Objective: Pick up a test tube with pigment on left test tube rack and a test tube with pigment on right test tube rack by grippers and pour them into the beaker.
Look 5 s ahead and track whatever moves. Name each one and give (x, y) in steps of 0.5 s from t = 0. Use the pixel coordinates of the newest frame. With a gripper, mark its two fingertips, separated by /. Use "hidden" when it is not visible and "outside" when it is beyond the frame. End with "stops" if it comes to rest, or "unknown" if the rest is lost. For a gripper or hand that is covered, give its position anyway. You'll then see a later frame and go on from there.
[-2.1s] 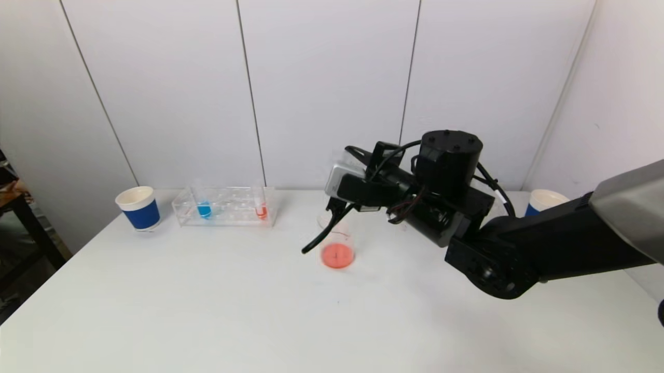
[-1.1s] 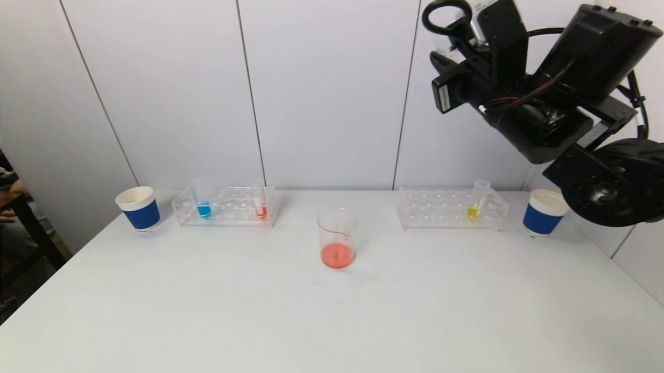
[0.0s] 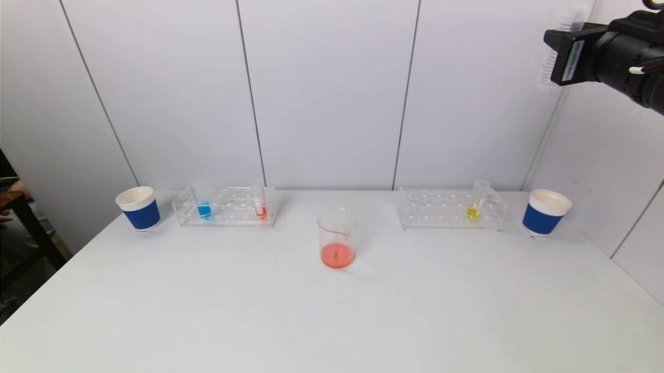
clear graduated test tube: (560, 49) (590, 75) (615, 73) (632, 72) (629, 90) (625, 108) (613, 120) (600, 136) (589, 152) (582, 161) (574, 170)
robot's right gripper: (555, 29)/(574, 26) (596, 56)/(615, 56) (620, 51)/(639, 52) (637, 47)/(657, 49) (641, 70)/(660, 72) (624, 89)/(641, 91) (610, 109)/(626, 111) (600, 120)/(615, 121) (589, 135)/(603, 137) (580, 147)/(594, 149) (573, 158)/(586, 159)

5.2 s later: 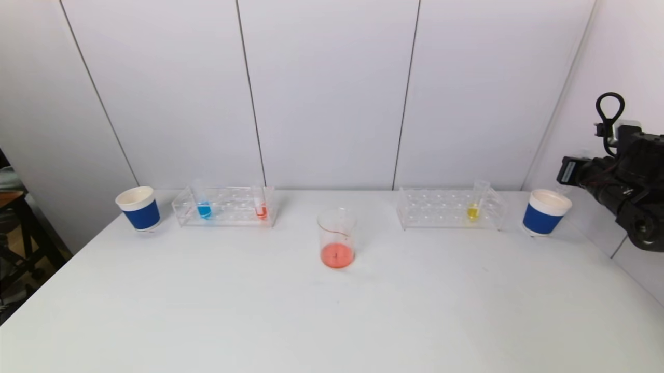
clear graduated test tube: (571, 173) (565, 178) (560, 184) (557, 188) (555, 192) (555, 191) (555, 191) (553, 194) (541, 204) stops
robot's right gripper: (572, 156)/(584, 158) (565, 164)/(577, 165) (561, 168)/(573, 170) (558, 173)/(570, 175) (556, 176)/(569, 178) (557, 175)/(569, 177) (557, 175)/(569, 177) (553, 176)/(572, 179) (539, 173)/(587, 181) stops

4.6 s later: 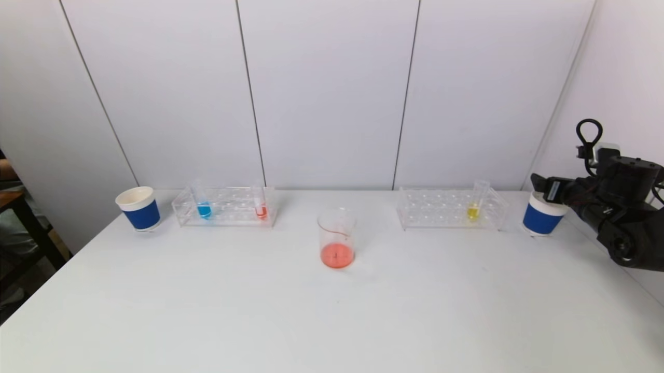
robot's right gripper: (539, 172)/(589, 180) (540, 171)/(590, 179) (546, 160)/(598, 167) (563, 133)/(622, 139) (601, 102)/outside (657, 72)/outside outside outside outside outside outside

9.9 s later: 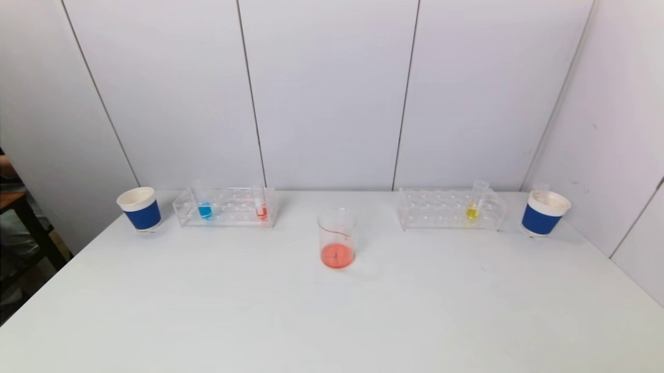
robot's left gripper: outside outside outside outside outside outside outside outside outside outside/(41, 159) (29, 156)/(103, 151)

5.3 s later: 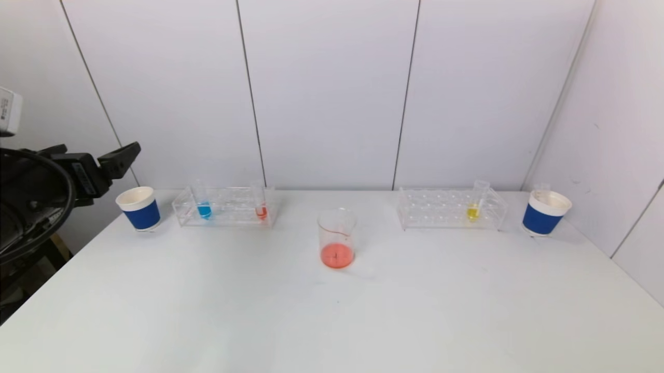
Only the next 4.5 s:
robot's left gripper: (60, 145)/(127, 140) (95, 155)/(154, 152) (128, 165)/(177, 164) (135, 171)/(180, 172) (149, 183)/(189, 185) (153, 188)/(192, 190) (157, 189)/(194, 191) (162, 187)/(199, 189) (166, 185)/(202, 187) (167, 184)/(203, 187)

